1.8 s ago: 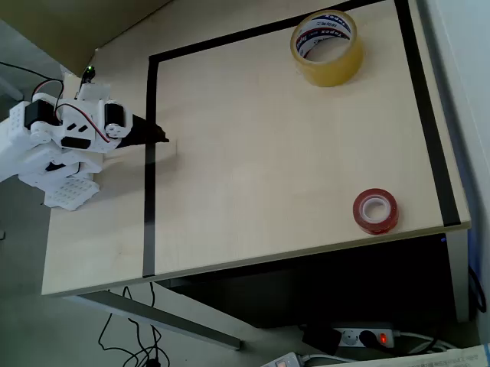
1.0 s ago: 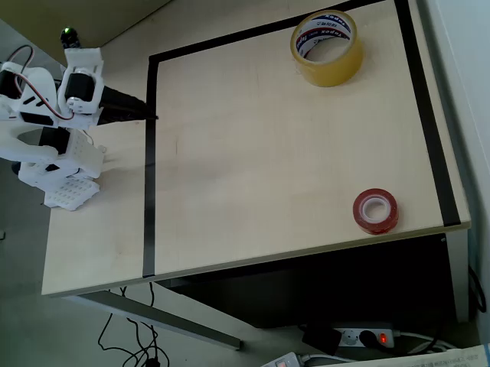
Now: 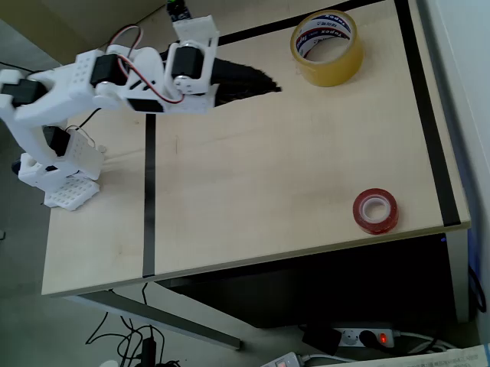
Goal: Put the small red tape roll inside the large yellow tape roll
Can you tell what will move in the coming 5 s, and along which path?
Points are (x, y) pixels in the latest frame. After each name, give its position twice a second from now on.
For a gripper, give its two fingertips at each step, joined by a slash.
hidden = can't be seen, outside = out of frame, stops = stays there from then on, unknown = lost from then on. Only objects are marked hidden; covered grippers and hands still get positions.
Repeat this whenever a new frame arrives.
small red tape roll: (375, 211) (375, 211) (375, 211) (375, 211) (375, 211) (375, 211) (374, 211) (369, 211) stops
gripper: (277, 86)/(277, 86) (299, 67)/(299, 67) (334, 148)/(334, 148) (356, 153)/(356, 153) (359, 188)/(359, 188) (360, 192)/(360, 192) (360, 205)/(360, 205) (358, 213)/(358, 213) (350, 210)/(350, 210) (352, 203)/(352, 203) (354, 201)/(354, 201)

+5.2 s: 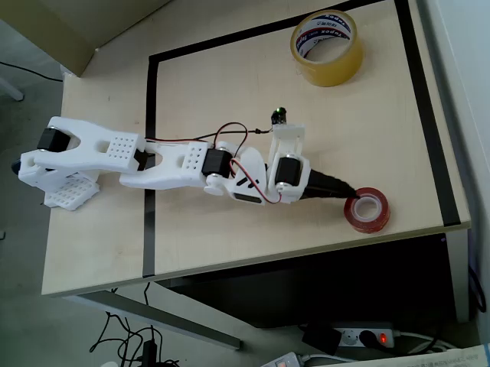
small red tape roll: (367, 210) (367, 209) (353, 204) (322, 173) (300, 148) (286, 131) (285, 131) (285, 131) (284, 133) (282, 135) hidden
gripper: (356, 195)/(356, 195) (357, 200)/(357, 200) (345, 198)/(345, 198) (318, 167)/(318, 167) (282, 132)/(282, 132) (283, 116)/(283, 116) (252, 106)/(265, 98) (251, 135)/(290, 120) (252, 147)/(286, 136) (268, 143)/(274, 140) (295, 15)/(296, 7)

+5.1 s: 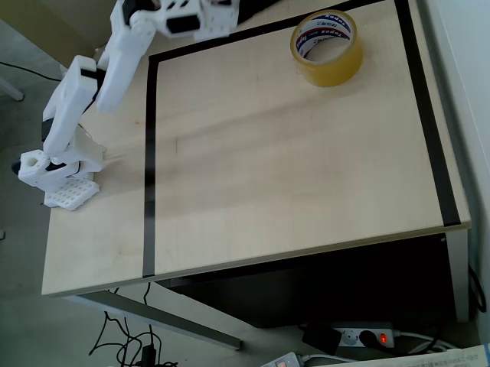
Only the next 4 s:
small red tape roll: hidden (301, 0) (306, 26) (328, 47) stops
gripper: outside outside (306, 41)/(309, 34) (298, 44)/(309, 27) outside outside (32, 29)/(32, 29) (168, 137)/(168, 137) (165, 152)/(165, 152)

